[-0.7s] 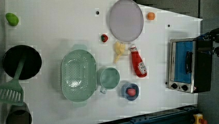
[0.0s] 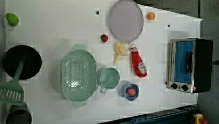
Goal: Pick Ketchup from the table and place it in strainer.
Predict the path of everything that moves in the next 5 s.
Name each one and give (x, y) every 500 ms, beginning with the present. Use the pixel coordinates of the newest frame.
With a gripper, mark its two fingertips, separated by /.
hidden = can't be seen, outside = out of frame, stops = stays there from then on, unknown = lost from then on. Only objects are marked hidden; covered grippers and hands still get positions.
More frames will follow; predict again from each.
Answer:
red ketchup bottle: (138, 62) (138, 62) (138, 62) (138, 62) (139, 62) (140, 61) (149, 60) (170, 63) (165, 63) (142, 61) (105, 70)
black two-finger gripper: (212, 63)/(218, 72) (173, 64)/(184, 70) (153, 62)/(166, 64) (147, 61)/(159, 62) (142, 64)/(152, 64) (136, 67)/(145, 67) (143, 68)/(152, 68) (162, 72)/(172, 72) (156, 74)/(167, 74) (133, 72)/(145, 74) (96, 79)/(107, 80)

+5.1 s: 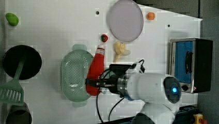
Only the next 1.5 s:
red ketchup bottle: (96, 73) (84, 76) (77, 78) (76, 77)
black two-finger gripper: (86, 82)/(97, 83) (77, 85)/(88, 85) (77, 82)/(88, 83) (84, 77)/(96, 79)

